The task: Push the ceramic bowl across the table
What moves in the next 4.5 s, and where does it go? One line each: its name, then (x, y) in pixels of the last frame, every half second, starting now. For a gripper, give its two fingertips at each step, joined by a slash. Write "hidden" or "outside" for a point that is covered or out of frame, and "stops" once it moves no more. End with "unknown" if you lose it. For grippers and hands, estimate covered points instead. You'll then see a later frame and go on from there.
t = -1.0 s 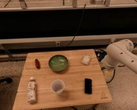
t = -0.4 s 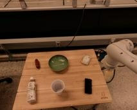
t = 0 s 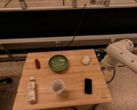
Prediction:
green ceramic bowl: (58, 63) (58, 63) (58, 63) (58, 63) (58, 63) (58, 63) (58, 63) (58, 63) (58, 63) (56, 64)
robot's right gripper: (106, 79)/(102, 64) (106, 79)/(102, 64) (100, 75)/(96, 60) (94, 71)/(90, 57) (85, 67)/(81, 54) (82, 67)/(77, 55) (80, 67)/(76, 59) (76, 65)/(75, 63) (71, 65)/(71, 65) (66, 67)/(66, 66)

